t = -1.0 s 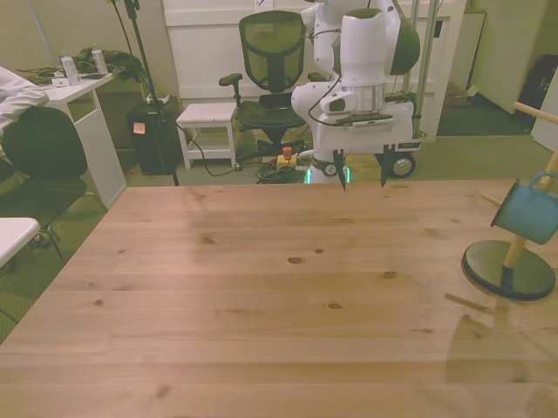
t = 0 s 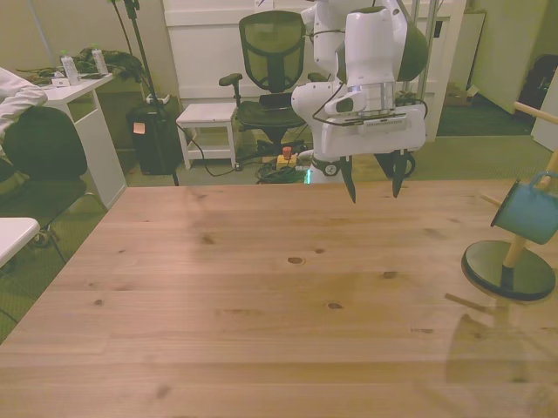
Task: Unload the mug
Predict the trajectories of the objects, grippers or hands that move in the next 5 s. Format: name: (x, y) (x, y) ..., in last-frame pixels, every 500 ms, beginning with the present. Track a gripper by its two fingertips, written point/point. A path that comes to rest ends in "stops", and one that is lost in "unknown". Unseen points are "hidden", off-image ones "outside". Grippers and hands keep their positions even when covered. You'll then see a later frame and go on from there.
blue enamel mug: (528, 211) (528, 211) (528, 211) (528, 211) (528, 211) (526, 208) (524, 206) (527, 210) (525, 210) (525, 204) (524, 195)
gripper: (355, 197)/(392, 192) (386, 207)/(423, 197) (403, 205)/(440, 194) (429, 218)/(462, 200) (457, 223)/(479, 203) (498, 226)/(511, 206) (522, 228)/(533, 208) (523, 231)/(532, 209) (525, 223)/(531, 208) (525, 214)/(529, 202) (525, 207)/(525, 207)

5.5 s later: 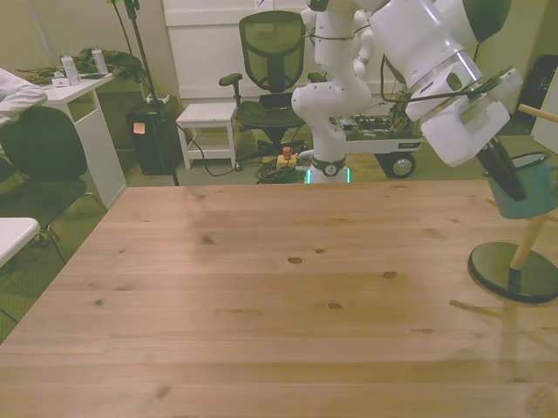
blue enamel mug: (524, 185) (487, 185) (421, 195) (404, 212) (391, 224) (389, 230) (389, 235) (390, 240) stops
gripper: (520, 193)/(520, 193) (485, 191)/(485, 191) (411, 199)/(411, 199) (390, 218)/(390, 218) (375, 229)/(375, 229) (373, 245)/(373, 245) (374, 245)/(374, 245) (373, 243)/(381, 240) (367, 244)/(390, 234) (372, 232)/(408, 218) (391, 194)/(424, 179)

